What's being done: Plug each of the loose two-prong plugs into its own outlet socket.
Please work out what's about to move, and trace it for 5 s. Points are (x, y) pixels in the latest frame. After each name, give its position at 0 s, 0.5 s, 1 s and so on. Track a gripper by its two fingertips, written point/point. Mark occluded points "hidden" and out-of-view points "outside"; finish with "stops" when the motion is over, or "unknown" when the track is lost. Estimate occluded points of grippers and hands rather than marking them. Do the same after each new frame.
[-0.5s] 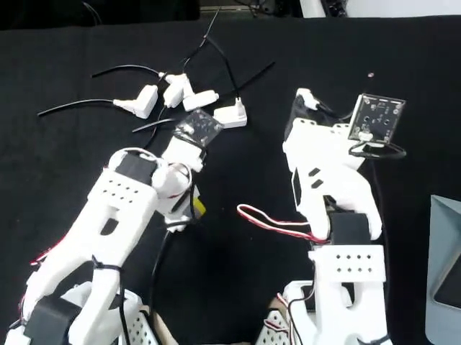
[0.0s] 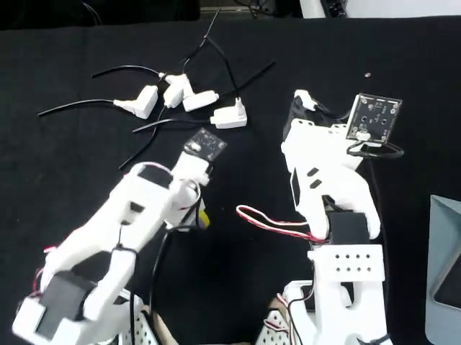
white outlet socket with black cord: (180, 213) (163, 211) (146, 208) (148, 204) (156, 189) (164, 192) (167, 199) stops
white two-prong plug with black cord: (305, 101) (305, 101) (305, 101) (303, 102) (303, 102) (291, 105) (245, 126) (196, 162) (179, 171) hidden hidden
left gripper: (174, 211)/(203, 224) (152, 201)/(183, 209) (130, 190)/(162, 195) (136, 191)/(162, 193) (148, 180)/(169, 185) (156, 182)/(177, 191) (135, 184)/(155, 184) (93, 210)/(108, 203) (87, 224)/(101, 214) stops
right gripper: (295, 101)/(310, 108) (295, 101)/(310, 108) (295, 101)/(310, 108) (294, 102)/(308, 109) (293, 103)/(308, 109) (282, 106)/(297, 112) (237, 130)/(253, 129) (190, 167)/(204, 161) (174, 177)/(187, 169) (170, 184)/(183, 176) (171, 190)/(184, 182)

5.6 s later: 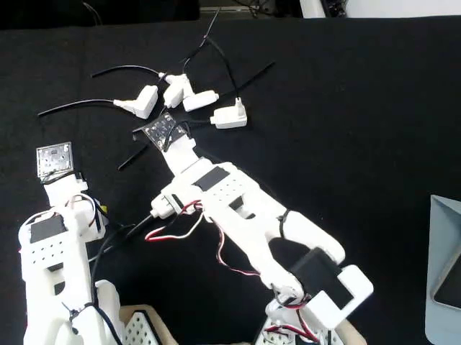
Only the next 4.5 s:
white outlet socket with black cord: (169, 201) (178, 175) (201, 134) stops
left gripper: (89, 229)/(103, 218) (89, 229)/(103, 218) (89, 228)/(103, 218) (85, 235)/(99, 229) (90, 244)/(104, 241) (100, 254)/(114, 253) (111, 264)/(125, 265) (108, 268)/(122, 268) (103, 268)/(117, 267) (103, 268)/(117, 267)
right gripper: (170, 193)/(183, 185) (178, 167)/(192, 159) (202, 127)/(216, 120) (225, 163)/(241, 156) (239, 191)/(255, 184) (247, 213)/(261, 207) (254, 235)/(268, 229) (257, 244)/(270, 238) stops

